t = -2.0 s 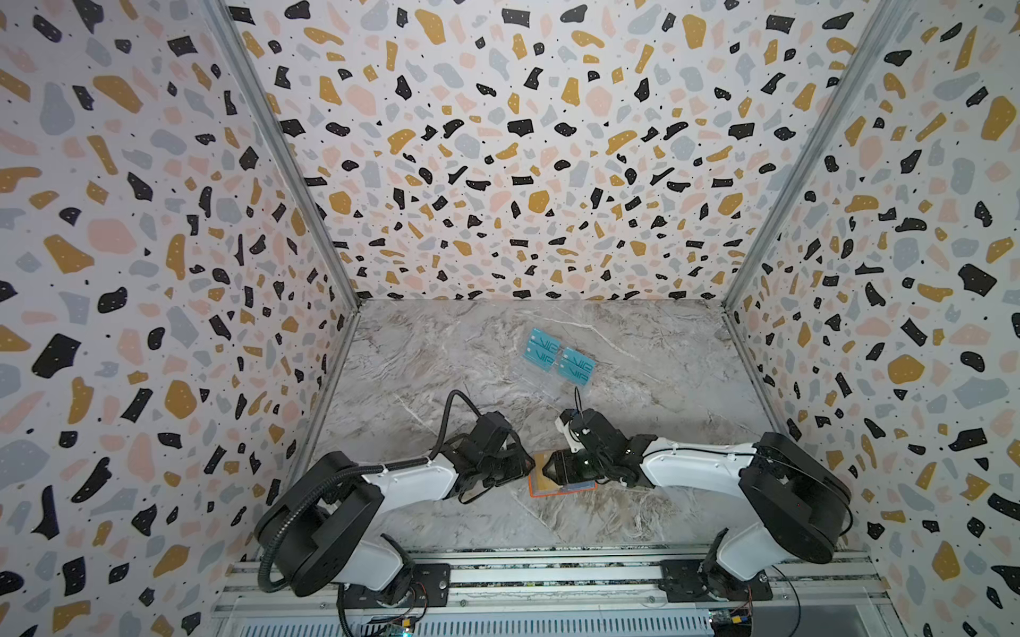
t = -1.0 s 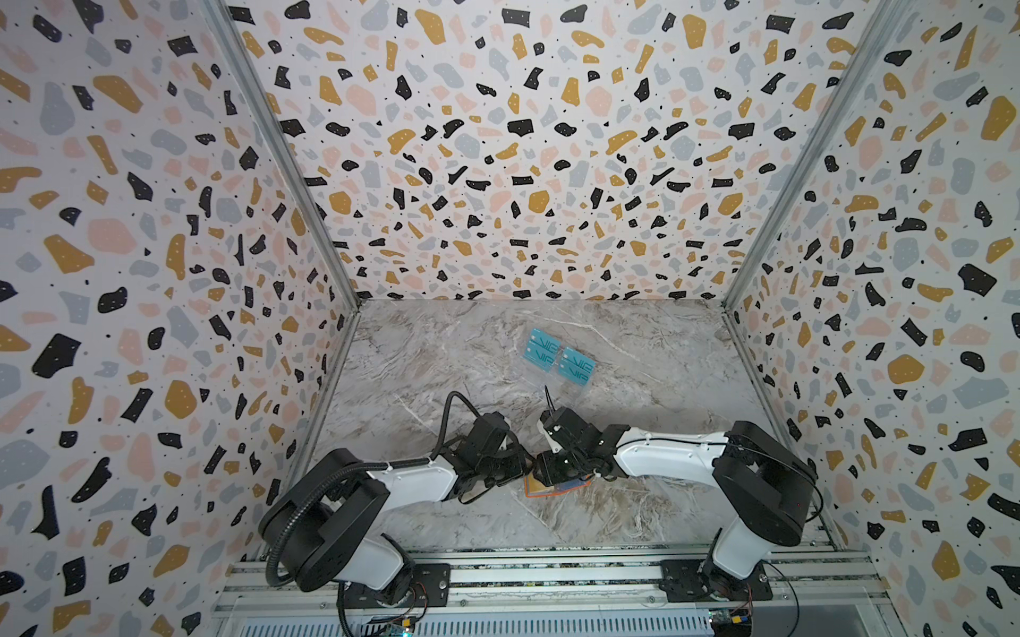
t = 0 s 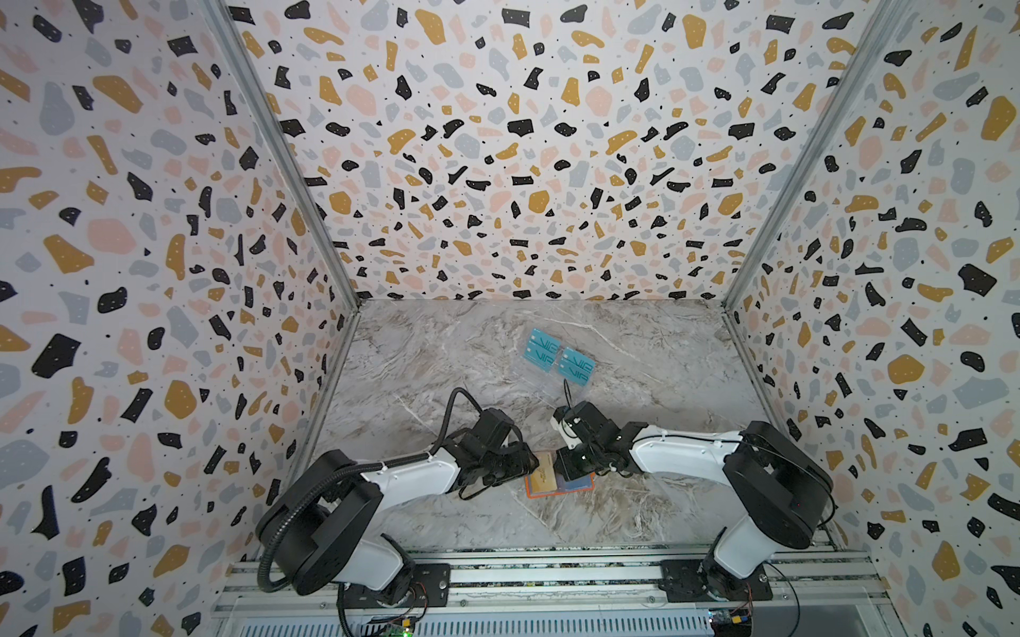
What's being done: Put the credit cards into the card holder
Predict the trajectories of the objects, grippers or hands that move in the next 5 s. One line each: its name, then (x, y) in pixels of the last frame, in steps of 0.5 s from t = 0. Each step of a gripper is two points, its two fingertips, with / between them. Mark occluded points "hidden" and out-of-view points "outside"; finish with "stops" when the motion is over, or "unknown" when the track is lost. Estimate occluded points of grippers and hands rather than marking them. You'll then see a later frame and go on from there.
robot's left gripper: (518, 470)/(537, 463) (527, 469)/(546, 462) (544, 459)/(552, 456) (531, 449)/(534, 449) (529, 454)/(545, 453) (548, 458)/(565, 454) (547, 460)/(558, 455) (542, 459)/(552, 454) stops

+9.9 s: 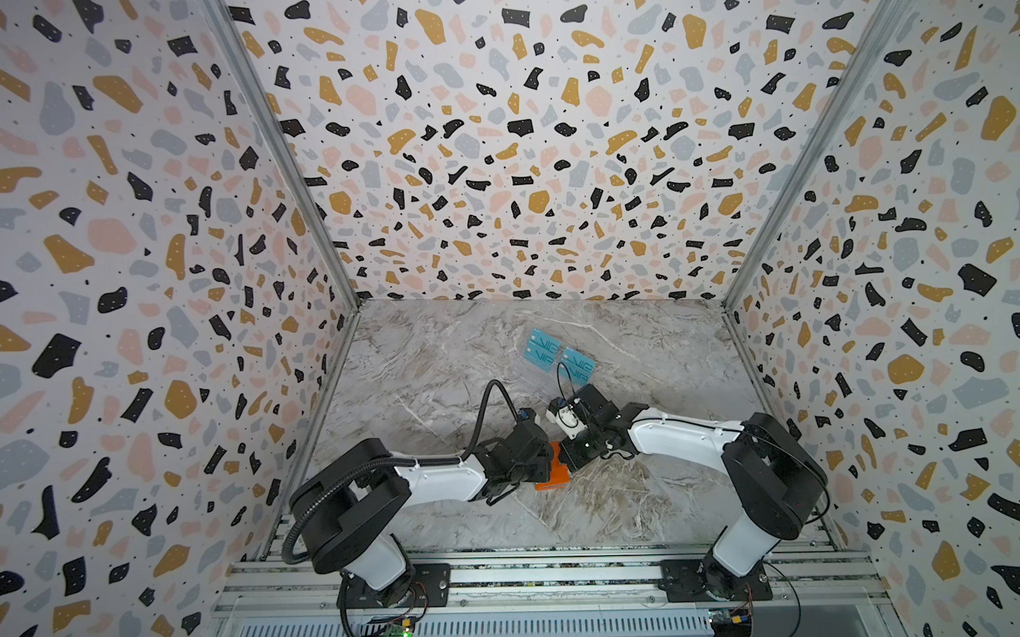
robot's left gripper: (542, 463)/(550, 463) (542, 463)/(550, 464) (541, 464)/(550, 464) (541, 464)/(550, 464) (541, 464)/(549, 464) (541, 464)/(549, 464) (541, 464)/(549, 463) (536, 469)/(549, 469) (522, 475)/(541, 473) (535, 460)/(550, 459) (425, 389)/(465, 379)
robot's right gripper: (558, 460)/(558, 460) (557, 461)/(558, 461) (557, 462)/(557, 461) (556, 462)/(556, 462) (556, 463)/(557, 462) (557, 465)/(557, 465) (556, 467)/(556, 467) (551, 469)/(554, 467) (548, 460)/(558, 455) (562, 445)/(574, 442) (615, 380)/(654, 369)

